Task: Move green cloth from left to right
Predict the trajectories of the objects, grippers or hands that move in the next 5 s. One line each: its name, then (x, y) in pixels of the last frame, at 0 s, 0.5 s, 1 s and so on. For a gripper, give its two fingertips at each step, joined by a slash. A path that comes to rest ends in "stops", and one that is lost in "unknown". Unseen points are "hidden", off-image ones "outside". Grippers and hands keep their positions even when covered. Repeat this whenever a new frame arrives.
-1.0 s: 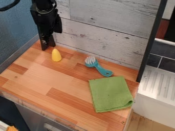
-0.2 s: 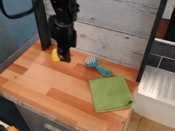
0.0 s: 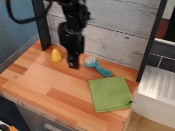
green cloth: (110, 94) (110, 94) (110, 94) (110, 94) (102, 93) (81, 90) (60, 86) (41, 82) (27, 77) (21, 76) (21, 76)
black robot gripper: (73, 69)/(76, 67) (100, 80)/(102, 78) (113, 95)/(115, 92) (113, 104)/(115, 101) (104, 102)/(106, 100) (84, 98)/(86, 96) (64, 93)/(66, 91) (46, 87)/(49, 85) (34, 83)/(36, 80) (28, 79)/(30, 77) (30, 71)/(32, 69)

